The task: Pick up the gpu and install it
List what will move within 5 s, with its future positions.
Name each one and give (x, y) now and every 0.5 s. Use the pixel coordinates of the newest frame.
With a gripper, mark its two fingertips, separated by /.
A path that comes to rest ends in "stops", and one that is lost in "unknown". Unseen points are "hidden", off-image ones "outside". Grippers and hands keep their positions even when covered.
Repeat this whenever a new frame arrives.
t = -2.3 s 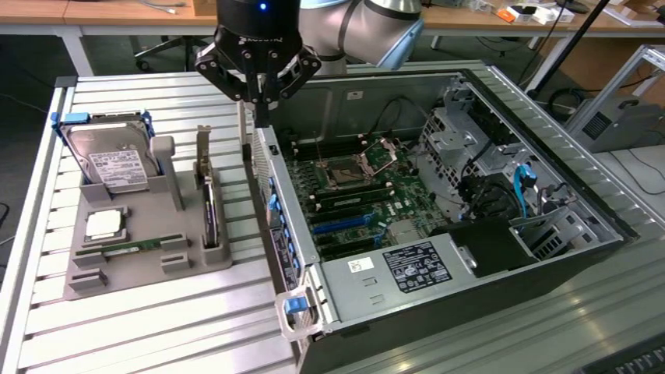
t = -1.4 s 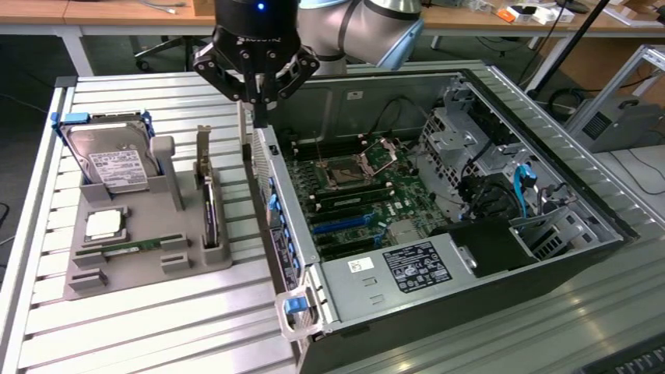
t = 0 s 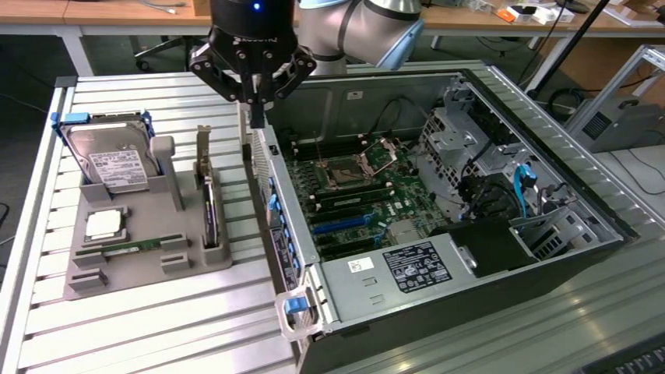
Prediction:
gripper: (257, 121)/(256, 121) (254, 121)/(254, 121) (252, 121)/(252, 121) (249, 122)/(249, 122) (247, 122)/(247, 122) (245, 122)/(245, 122) (243, 122)/(242, 122) (241, 123)/(241, 123) stops

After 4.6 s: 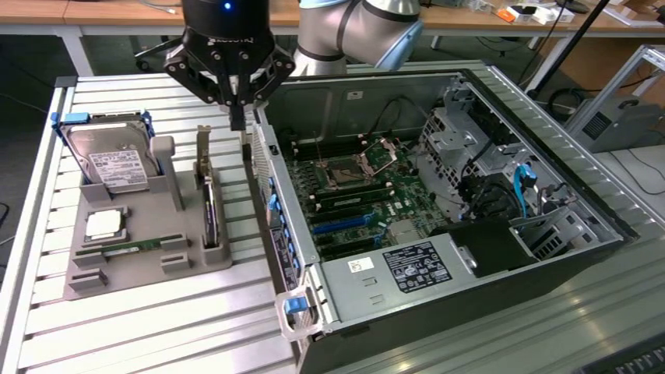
gripper: (238, 123)/(237, 123) (236, 123)/(235, 123) (231, 124)/(231, 124) (213, 126)/(213, 126) (203, 127)/(202, 127) (200, 127)/(200, 127) (198, 127)/(198, 127) (195, 128)/(195, 128) (193, 128)/(192, 128) stops

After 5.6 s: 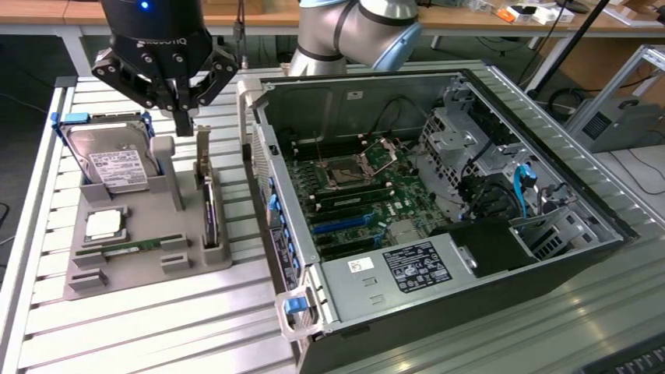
gripper: (185, 129)/(184, 129) (183, 129)/(182, 129) (180, 129)/(180, 129) (177, 130)/(177, 130) (177, 130)/(176, 130) (177, 130)/(176, 130) (177, 130)/(176, 130) (188, 129)/(164, 130) (189, 129)/(164, 131) (189, 132)/(164, 134) (190, 134)/(165, 136)

